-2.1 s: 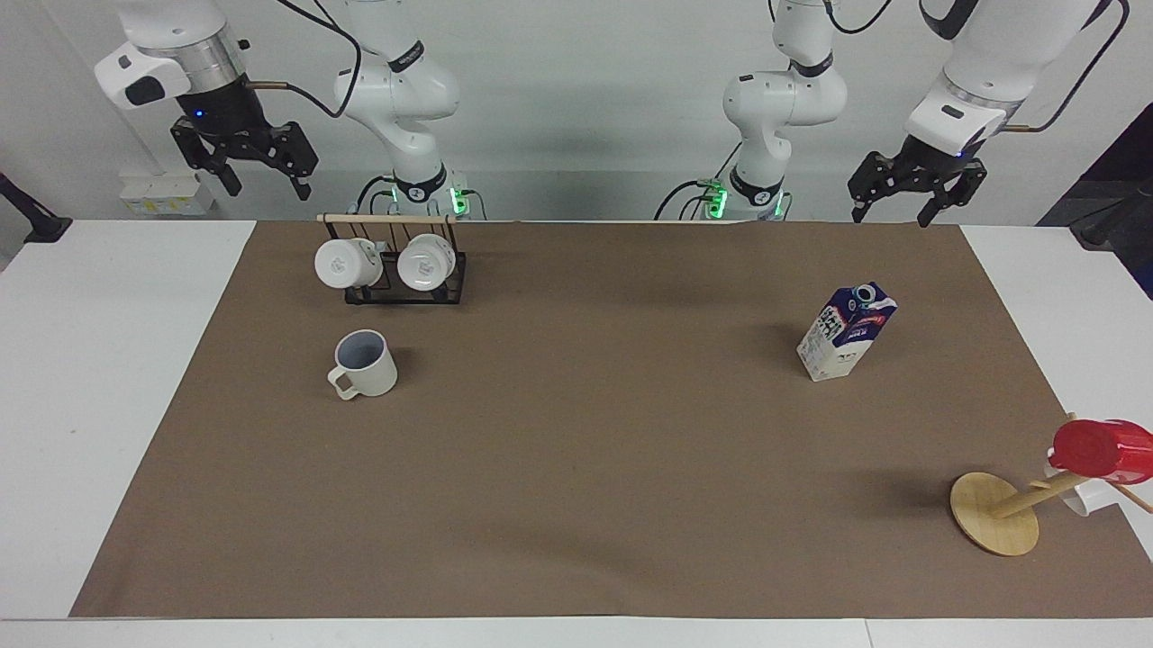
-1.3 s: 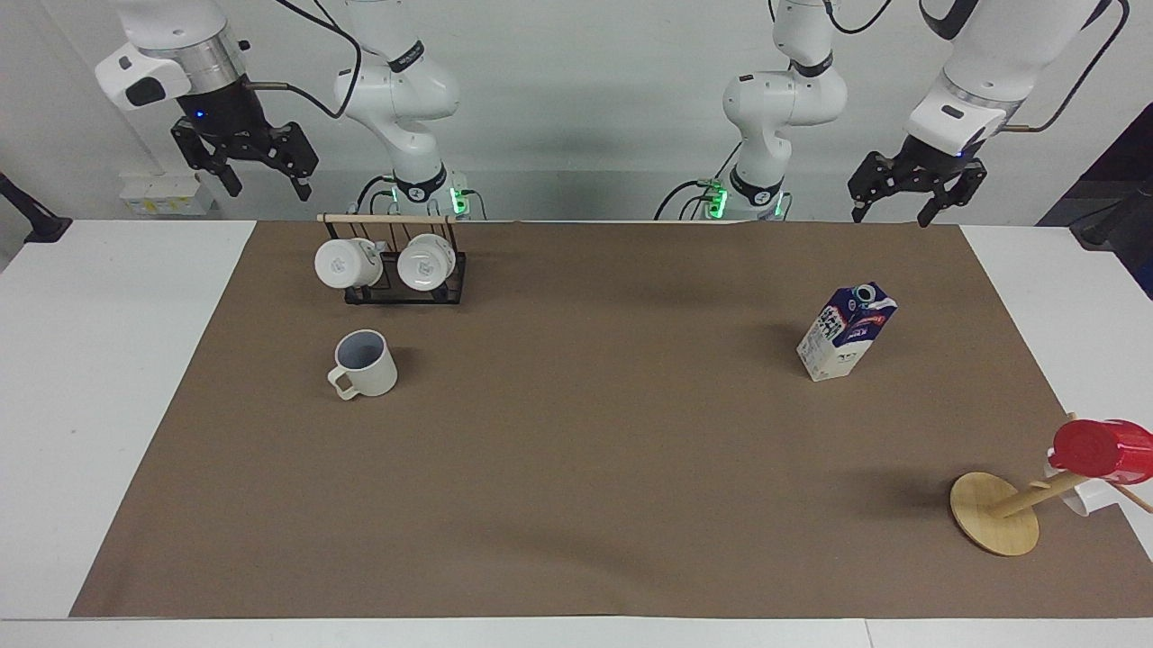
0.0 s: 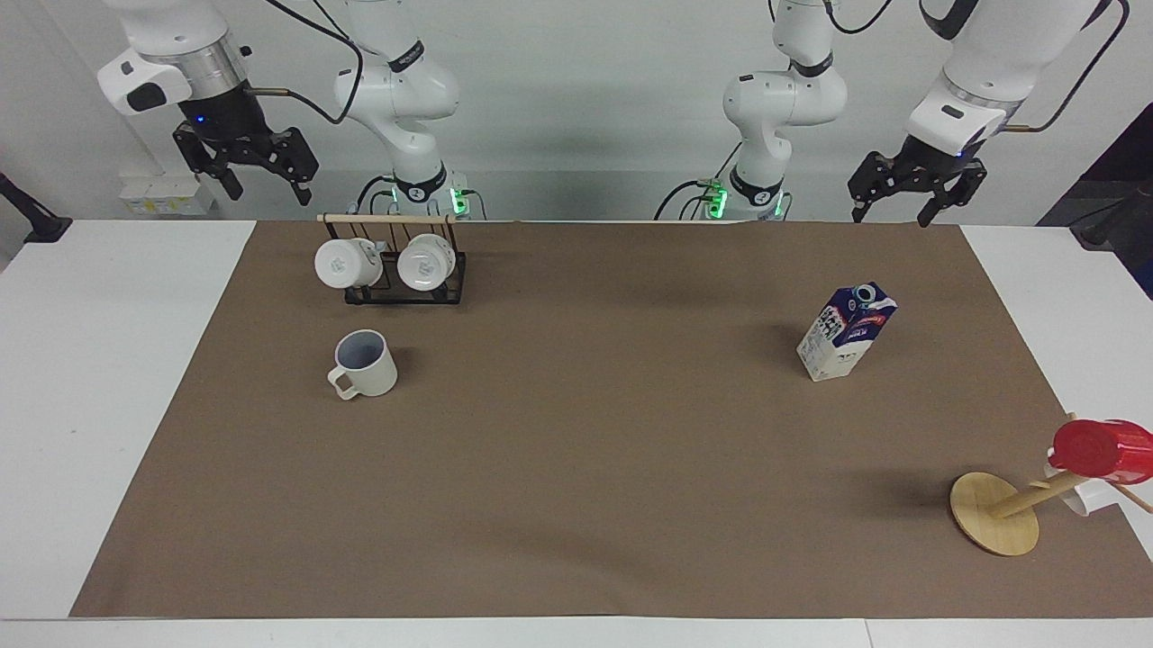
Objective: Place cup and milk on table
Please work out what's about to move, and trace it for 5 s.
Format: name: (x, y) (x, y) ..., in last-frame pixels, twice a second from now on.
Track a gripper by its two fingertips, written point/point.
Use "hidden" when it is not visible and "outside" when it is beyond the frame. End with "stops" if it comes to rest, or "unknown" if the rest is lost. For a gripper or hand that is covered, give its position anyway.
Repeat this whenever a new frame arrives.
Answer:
white mug: (364, 364) (364, 364) (364, 364) (364, 364) (364, 364) (364, 364) (363, 364) (369, 364) (408, 356) (490, 348) (546, 353)
robot's left gripper: (861, 219)/(922, 222) (861, 219)/(922, 222) (861, 219)/(922, 222) (861, 219)/(922, 222) (861, 219)/(922, 222) (860, 218)/(921, 222) (851, 216)/(912, 219) (833, 216)/(892, 218) (831, 214)/(889, 215) (825, 243)/(881, 244) (841, 282)/(897, 282)
robot's right gripper: (239, 196)/(303, 201) (240, 196)/(304, 201) (282, 247)/(344, 249) (326, 307)/(383, 305) (353, 336)/(405, 333) (361, 355)/(412, 349) (381, 357)/(397, 355) (387, 365)/(389, 365) (434, 349)/(437, 349) (514, 341)/(517, 341) (572, 349)/(574, 349)

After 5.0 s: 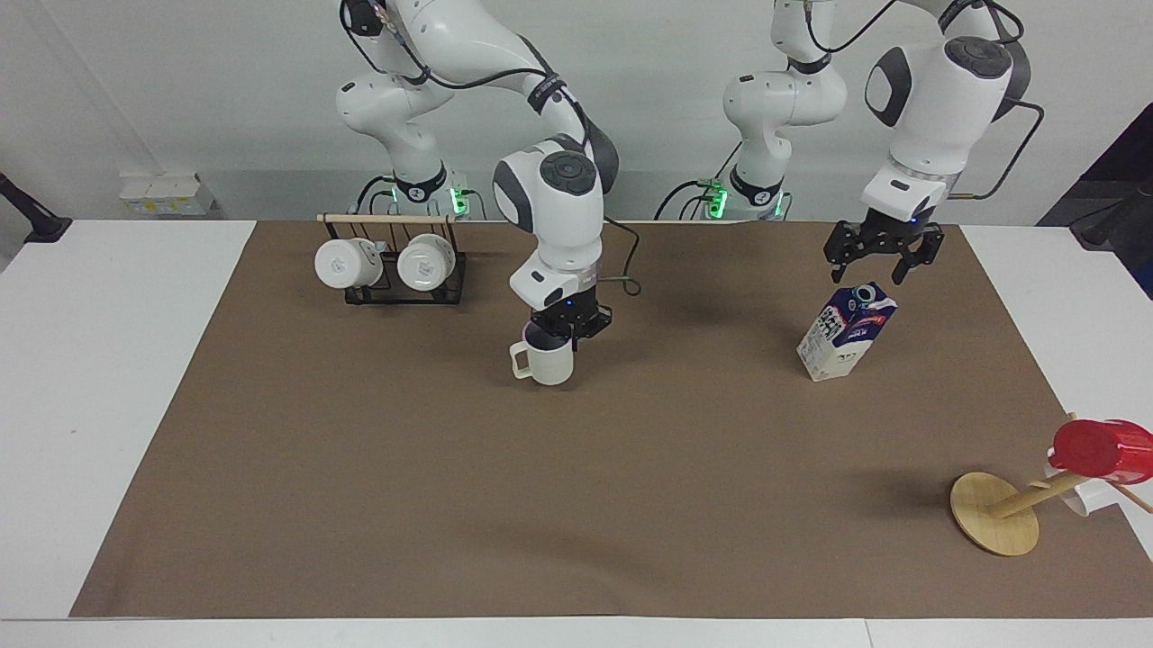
white mug: (546, 353) (565, 360) stops
blue and white milk carton: (845, 333) (845, 333) (845, 333) (846, 333) (849, 335) (826, 330) (717, 315) (671, 321) (644, 332) (638, 338) (635, 340)
robot's left gripper: (841, 282)/(897, 282) (845, 300)/(899, 299) (845, 305)/(894, 304) (850, 310)/(884, 309) (861, 311)/(886, 310) (835, 307)/(859, 305) (718, 288)/(741, 286) (674, 296)/(697, 293) (636, 306)/(658, 303) (632, 312)/(655, 308) (624, 315)/(656, 310)
robot's right gripper: (572, 349)/(574, 349) (590, 356)/(592, 356) (590, 356)/(592, 356) (592, 353)/(597, 354) (571, 347)/(615, 348) (494, 309)/(551, 312) (381, 266)/(442, 266) (285, 256)/(345, 260) (250, 219)/(315, 224) (241, 204)/(306, 209) (233, 197)/(299, 200)

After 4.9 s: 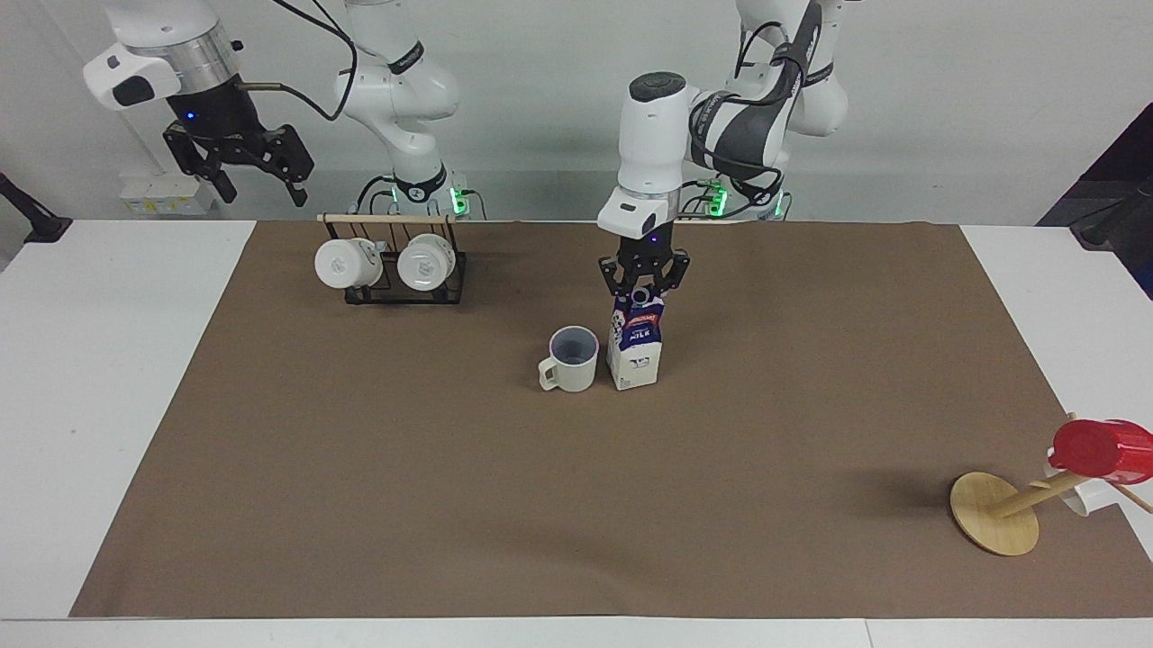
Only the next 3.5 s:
robot's left gripper: (628, 315)/(652, 311) (616, 310)/(668, 303) (679, 259)/(736, 251) (767, 216)/(830, 216) (797, 196)/(860, 199) (841, 190)/(904, 194) (850, 190)/(913, 194) (853, 190)/(916, 194)

